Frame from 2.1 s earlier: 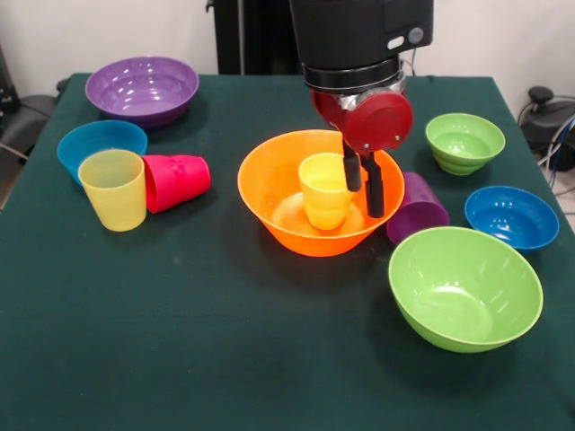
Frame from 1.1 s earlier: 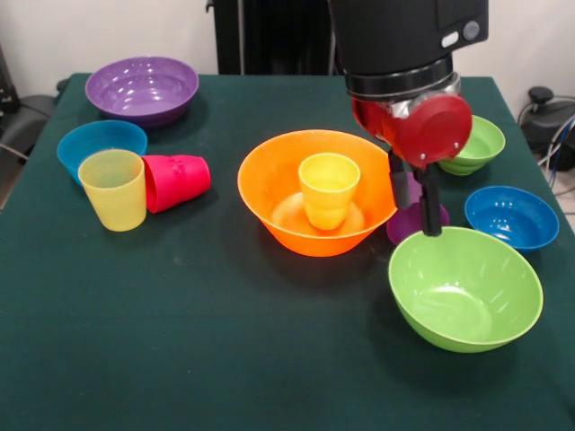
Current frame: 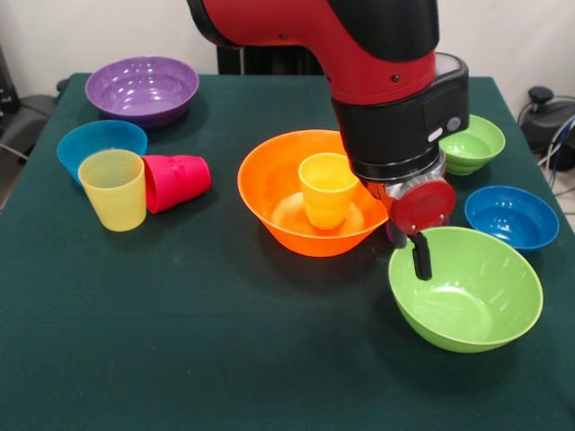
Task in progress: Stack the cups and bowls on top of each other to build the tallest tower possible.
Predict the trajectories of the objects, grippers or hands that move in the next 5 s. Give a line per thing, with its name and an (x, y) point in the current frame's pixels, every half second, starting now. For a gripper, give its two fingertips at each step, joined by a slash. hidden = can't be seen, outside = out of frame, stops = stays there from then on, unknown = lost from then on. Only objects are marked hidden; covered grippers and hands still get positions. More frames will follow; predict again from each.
robot gripper: (400, 246)/(424, 277) (401, 250)/(425, 283) (400, 258)/(425, 291) (402, 248)/(430, 277) (396, 246)/(428, 276) (385, 263)/(419, 294) (375, 276)/(409, 308) (372, 280)/(407, 312) (375, 283)/(408, 314) (383, 283)/(416, 314) (392, 280)/(425, 312)

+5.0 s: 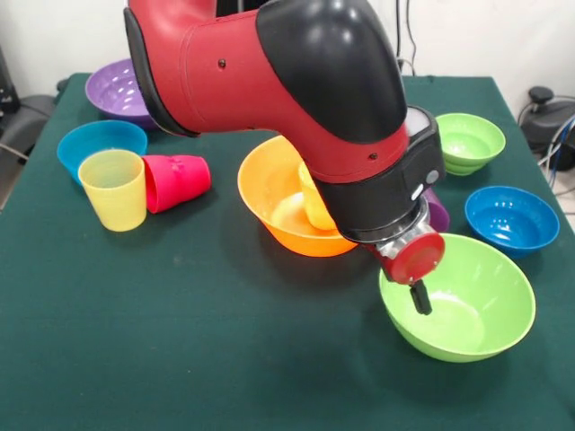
large green bowl: (456, 297) (449, 296) (432, 294) stops
robot gripper: (392, 280)/(425, 312) (383, 274)/(418, 305) (362, 232)/(400, 262) (353, 220)/(393, 252) (345, 220)/(385, 252) (320, 234)/(359, 265) (289, 254)/(329, 283) (308, 240)/(349, 266) (308, 210)/(349, 233) (327, 226)/(370, 248) (352, 245)/(396, 265)

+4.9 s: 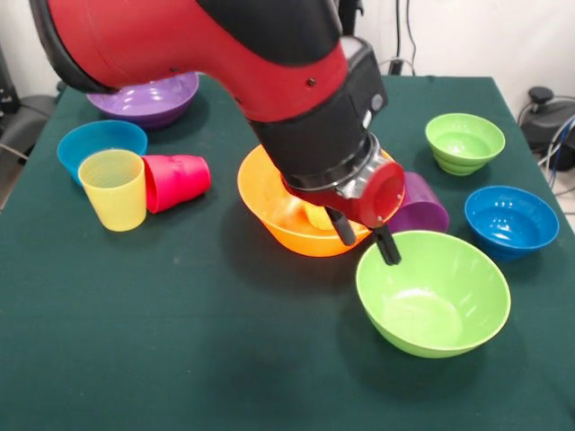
large green bowl: (432, 294) (432, 294) (432, 294) (432, 294) (432, 294) (432, 294) (432, 294) (432, 294) (432, 294) (433, 302) (433, 311)
robot gripper: (349, 242)/(394, 262) (360, 257)/(403, 276) (354, 261)/(395, 280) (350, 263)/(392, 281) (345, 265)/(385, 286) (338, 275)/(377, 295) (340, 282)/(378, 302) (342, 290)/(384, 308) (344, 298)/(384, 316) (354, 305)/(379, 317) (360, 310)/(375, 318)

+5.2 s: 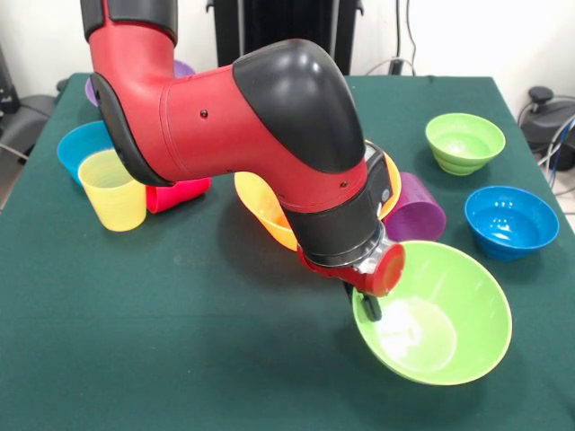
large green bowl: (432, 312) (431, 321) (440, 311) (454, 291) (460, 276) (439, 242) (433, 214) (442, 182) (443, 150) (414, 141) (424, 142)
robot gripper: (359, 311)/(375, 319) (363, 305)/(378, 313) (373, 285)/(389, 293) (381, 268)/(398, 276) (384, 255)/(401, 263) (369, 226)/(384, 232) (364, 203)/(379, 209) (370, 176)/(385, 182) (368, 149)/(383, 154) (343, 143)/(358, 148) (349, 147)/(364, 152)

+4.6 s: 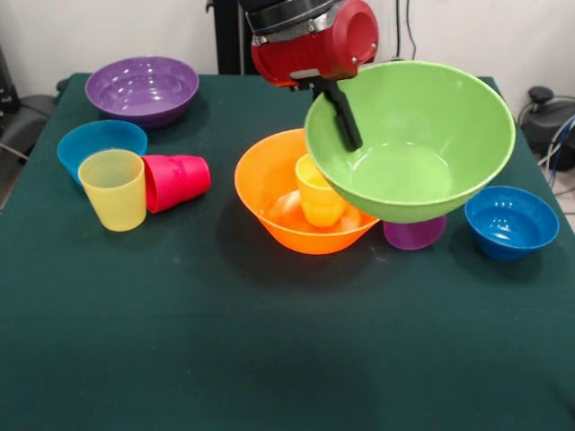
large green bowl: (410, 141) (428, 142) (406, 110) (293, 75) (222, 52) (302, 73) (301, 84) (297, 98) (310, 106) (316, 111) (319, 113)
robot gripper: (340, 144)/(355, 148) (351, 148)/(367, 153) (331, 120)/(346, 124) (233, 85)/(247, 87) (173, 61)/(185, 63) (244, 81)/(257, 83) (245, 92)/(258, 94) (246, 106)/(259, 109) (260, 114)/(272, 117) (268, 119)/(279, 122) (270, 122)/(282, 124)

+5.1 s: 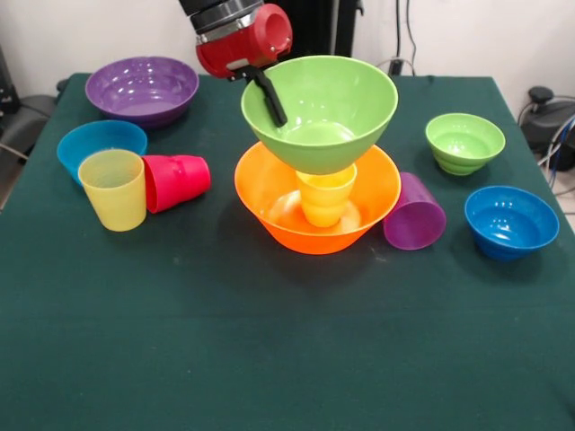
large green bowl: (319, 113) (318, 111) (324, 114) (333, 121) (329, 124) (328, 125) (323, 129) (324, 133) stops
robot gripper: (270, 122)/(282, 125) (268, 119)/(279, 122) (271, 121)/(283, 124) (279, 128)/(291, 130) (275, 131)/(287, 134) (274, 131)/(286, 134) (269, 136)/(280, 138) (271, 139)/(282, 141) stops

